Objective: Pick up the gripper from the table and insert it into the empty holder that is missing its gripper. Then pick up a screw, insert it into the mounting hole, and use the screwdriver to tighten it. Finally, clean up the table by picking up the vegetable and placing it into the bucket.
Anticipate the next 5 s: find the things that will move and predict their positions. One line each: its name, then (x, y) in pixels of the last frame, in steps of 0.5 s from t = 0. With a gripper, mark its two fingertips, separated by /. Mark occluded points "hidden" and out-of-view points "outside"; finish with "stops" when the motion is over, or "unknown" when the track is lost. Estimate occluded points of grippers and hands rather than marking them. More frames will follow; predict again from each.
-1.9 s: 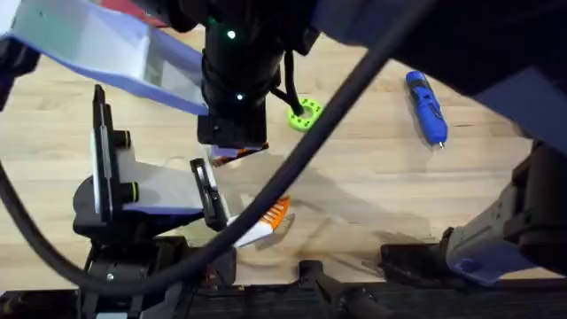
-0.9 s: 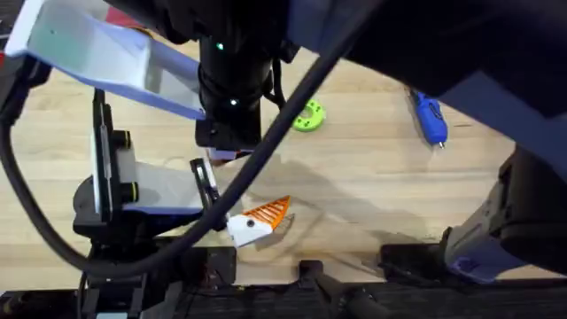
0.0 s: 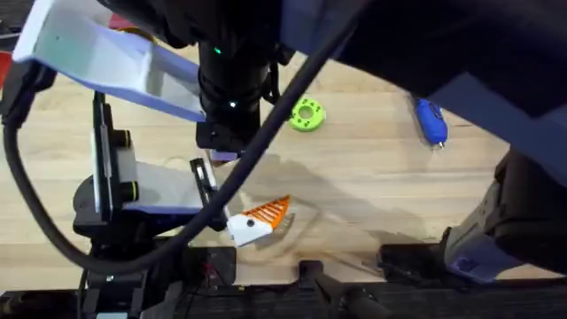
left gripper: (268, 145)/(290, 196) (268, 145)/(290, 196) (268, 145)/(290, 196) (268, 145)/(290, 196) (268, 145)/(290, 196) (268, 145)/(290, 196) (268, 145)/(290, 196) (272, 154)/(285, 186) (278, 167)/(279, 170) stops
right gripper: (224, 148)/(224, 144) (224, 158)/(226, 133) (227, 159)/(233, 118) (248, 124)/(266, 89) (359, 104)/(369, 77) (428, 93)/(434, 72) (434, 94)/(440, 74) (434, 94)/(440, 74) (430, 92)/(445, 77) (418, 90)/(458, 84) (410, 95)/(456, 91)

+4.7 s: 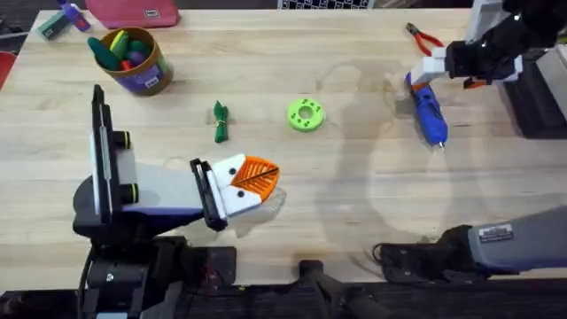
blue electric screwdriver: (427, 109) (427, 109) (427, 109) (427, 109) (425, 111) (422, 32) (378, 7) (322, 4) (267, 20) (226, 51) (206, 71)
right gripper: (414, 90)/(463, 87) (408, 99)/(452, 93) (404, 104)/(441, 97) (411, 104)/(433, 99) (410, 103)/(432, 99) outside outside outside outside (197, 29)/(210, 6) (179, 68)/(194, 27)

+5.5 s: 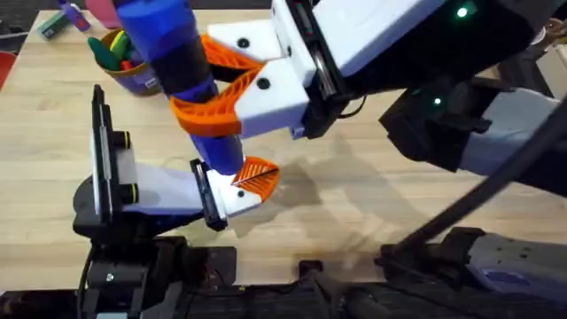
blue electric screwdriver: (186, 80) (181, 86) (180, 87) (181, 89) (182, 92) (184, 95) (183, 57) (208, 31) (317, 31) (364, 76) (377, 106)
right gripper: (170, 99)/(180, 55) (171, 108)/(180, 65) (171, 110)/(180, 66) (172, 112)/(181, 69) (173, 114)/(182, 72) (175, 117)/(184, 74) (150, 50)/(167, 30) (166, 4)/(182, 0) (287, 9)/(306, 0) (341, 79)/(353, 64) (356, 116)/(362, 98)

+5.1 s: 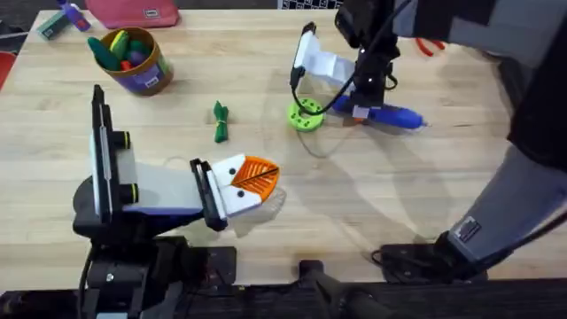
green toy vegetable bundle: (221, 121) (221, 121) (221, 121) (221, 121) (221, 121) (221, 121) (221, 121) (221, 121) (218, 118) (211, 108) (185, 91)
left gripper: (278, 167)/(279, 170) (278, 167)/(279, 170) (268, 145)/(290, 196) (244, 128)/(276, 161) (221, 118)/(257, 139) (198, 109)/(238, 116) (188, 109)/(228, 108) (196, 123)/(233, 119) (202, 123)/(231, 120) (206, 109)/(219, 108) (183, 90)/(191, 89)
right gripper: (357, 121)/(361, 104) (353, 133)/(361, 94) (338, 83)/(347, 53) (341, 25)/(347, 2) (361, 52)/(366, 34) (381, 79)/(385, 66) (392, 96)/(397, 85) stops

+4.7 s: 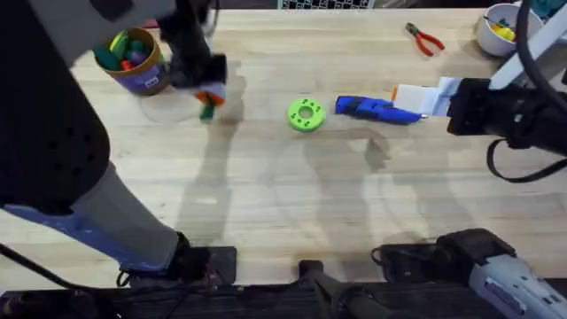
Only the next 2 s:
green toy vegetable bundle: (208, 105) (170, 82) (132, 59) (124, 50) (127, 48)
left gripper: (207, 104)/(214, 104) (167, 80)/(175, 80) (126, 57)/(136, 56) (103, 49)/(136, 46) (93, 35)/(150, 31)

